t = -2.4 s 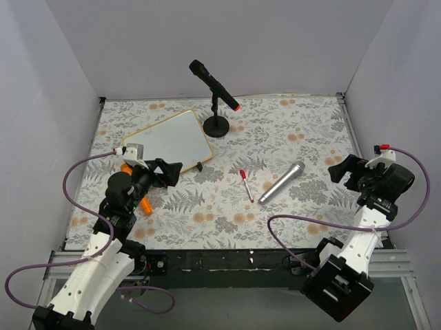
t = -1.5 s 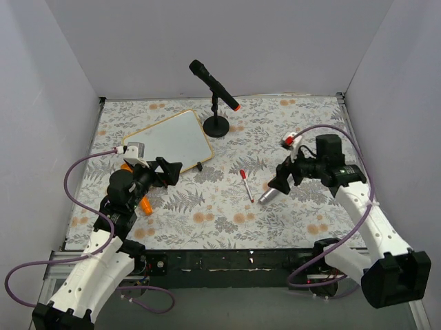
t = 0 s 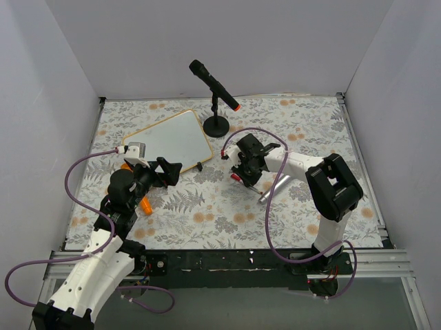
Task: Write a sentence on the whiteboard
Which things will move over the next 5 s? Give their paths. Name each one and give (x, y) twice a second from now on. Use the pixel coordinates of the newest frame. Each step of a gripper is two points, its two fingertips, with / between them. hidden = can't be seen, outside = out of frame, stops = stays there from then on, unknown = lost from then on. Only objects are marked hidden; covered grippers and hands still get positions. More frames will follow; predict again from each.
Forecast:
white marker pen: (247, 185) (240, 186) (231, 190) (230, 193) (230, 196) (231, 197) (231, 197) (231, 199) (231, 199) (231, 191) (230, 170)
red marker cap: (236, 177) (227, 180) (218, 184) (217, 187) (217, 190) (217, 190) (218, 191) (218, 193) (218, 193) (216, 187) (211, 171)
robot's left gripper: (158, 162)/(181, 163) (182, 167)/(196, 167) (197, 184)/(204, 180) (210, 194)/(215, 192) (219, 192)/(221, 192) (220, 194)/(221, 193) (219, 192)/(222, 191) (219, 192)/(222, 191) (220, 193)/(222, 193) (217, 188)/(218, 188) (213, 170)/(213, 170)
robot's right gripper: (246, 185)/(247, 184) (237, 188)/(238, 187) (229, 191)/(229, 190) (228, 195)/(228, 195) (228, 196)/(228, 195) (229, 198)/(229, 197) (229, 198)/(229, 197) (229, 200)/(228, 199) (229, 200)/(228, 199) (241, 191)/(239, 181) (258, 180)/(254, 162)

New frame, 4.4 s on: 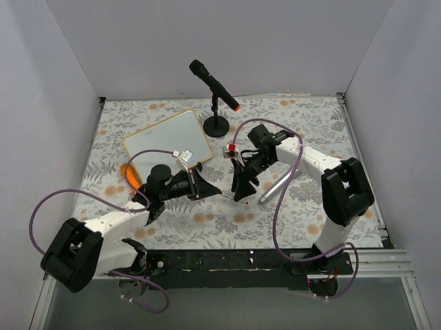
white marker pen: (231, 196) (230, 175) (243, 166) (253, 163) (257, 162) (257, 166) (254, 166) (252, 176) stops
red marker cap: (217, 190) (212, 174) (224, 166) (236, 164) (239, 163) (240, 167) (238, 170) (238, 180) stops
robot's left gripper: (219, 191)/(220, 191) (213, 175)/(214, 175) (226, 164)/(226, 165) (240, 161)/(241, 161) (241, 161)/(241, 161) (242, 161)/(243, 162) (223, 163)/(231, 178) (242, 183)/(247, 194) (248, 184)/(251, 190) (248, 187)/(249, 189) (247, 186)/(247, 188)
robot's right gripper: (234, 199)/(231, 191) (260, 177)/(257, 156) (257, 172)/(255, 159) (256, 166)/(255, 161) (256, 163)/(255, 161) (256, 162)/(256, 162) (256, 165)/(256, 164) (254, 175)/(254, 174) (254, 176)/(254, 175) (254, 178)/(254, 177) (256, 183)/(252, 172)

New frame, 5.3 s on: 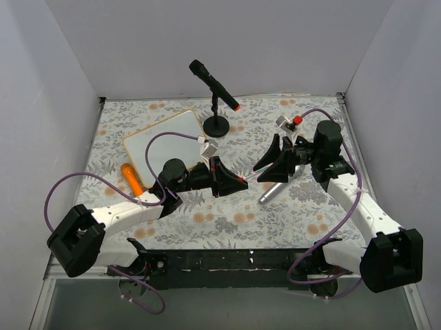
white marker pen: (256, 173) (259, 171) (263, 170) (267, 168) (282, 164) (293, 160) (295, 160) (294, 163) (293, 165) stops
red marker cap: (239, 180) (233, 185) (226, 189) (220, 194) hidden hidden (262, 190) stops
robot's left gripper: (248, 184)/(248, 185) (249, 182)/(250, 183) (250, 182)/(251, 184) (228, 196)/(229, 198) (228, 203)/(230, 204) (254, 183)/(257, 183) (245, 182)/(255, 181) (185, 152)/(208, 153) (124, 152)/(144, 140) (121, 156)/(141, 145) (122, 155)/(136, 145)
robot's right gripper: (257, 178)/(253, 168) (255, 174)/(253, 169) (255, 171)/(254, 170) (270, 164)/(270, 163) (285, 158)/(285, 158) (295, 158)/(295, 157) (296, 157)/(297, 156) (295, 161)/(296, 160) (294, 163)/(295, 162) stops

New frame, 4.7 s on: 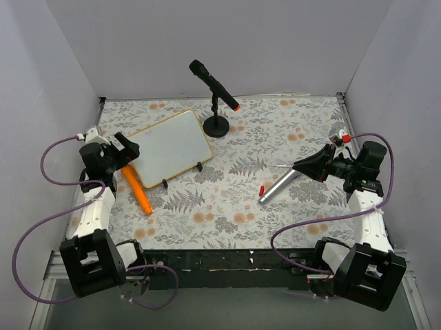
yellow-framed whiteboard: (168, 148) (168, 148) (168, 148) (166, 146) (163, 140) (169, 135) (194, 150) (219, 165) (235, 169) (245, 164) (249, 163)
wire easel stand with black feet: (174, 162) (174, 162) (174, 162) (175, 160) (175, 158) (174, 156) hidden (174, 151) stops
robot's left gripper: (118, 156)/(137, 145) (128, 156)/(138, 147) (138, 152)/(141, 148) (142, 147)/(143, 146) (137, 139)/(138, 138) (144, 131)/(145, 131) (167, 152)/(168, 152) (192, 163)/(192, 163) (208, 164)/(209, 164) (215, 159)/(216, 159) (222, 160)/(222, 160)
robot's right gripper: (293, 164)/(294, 163) (293, 165)/(293, 164) (293, 164)/(293, 163) (293, 165)/(293, 164) (293, 165)/(293, 164) (293, 165)/(293, 164) (293, 164)/(294, 163) (299, 156)/(300, 155) (298, 160)/(299, 159) (300, 166)/(300, 165) (299, 166)/(300, 165)

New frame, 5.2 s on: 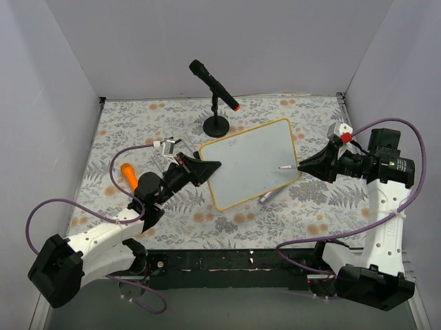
white marker pen: (296, 166) (273, 169) (257, 165) (251, 162) (244, 163) (238, 166) (231, 169) stops
yellow-framed whiteboard: (249, 164) (245, 164) (244, 165) (239, 166) (231, 168) (225, 171) (220, 175) (218, 177) stops
robot's left gripper: (220, 161)/(220, 161) (215, 162)/(216, 163) (214, 165)/(215, 165) (212, 166)/(213, 166) (203, 164)/(204, 165) (195, 168)/(196, 168) (195, 171)/(196, 172) (195, 174)/(196, 174) (194, 176)/(195, 176) stops
robot's right gripper: (298, 165)/(298, 163) (273, 168)/(273, 166) (258, 163)/(258, 161) (250, 162)/(250, 160) (245, 159)/(245, 157) (238, 163)/(238, 162) (228, 168)/(227, 167) stops

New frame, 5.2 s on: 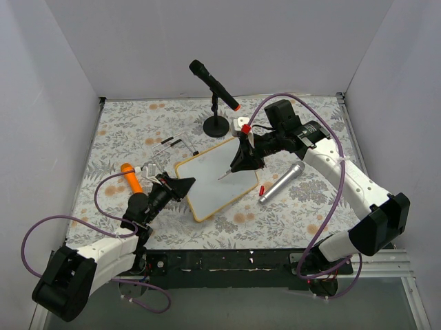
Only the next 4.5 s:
white marker pen: (231, 171) (231, 171) (235, 174) (236, 173) (235, 173) (234, 171) (234, 169) (234, 164) stops
yellow-framed whiteboard: (216, 179) (216, 179) (216, 179) (216, 179) (217, 179) (218, 179) (217, 177) (218, 177) (220, 177) (228, 181)
robot's right gripper: (230, 169)/(230, 167) (231, 169)/(231, 167) (235, 172)/(235, 170) (236, 171)/(236, 169) (236, 171)/(236, 170) (234, 168)/(234, 166) (234, 168)/(234, 166) (234, 163)/(234, 161) (236, 159)/(236, 157) (236, 159)/(236, 158)

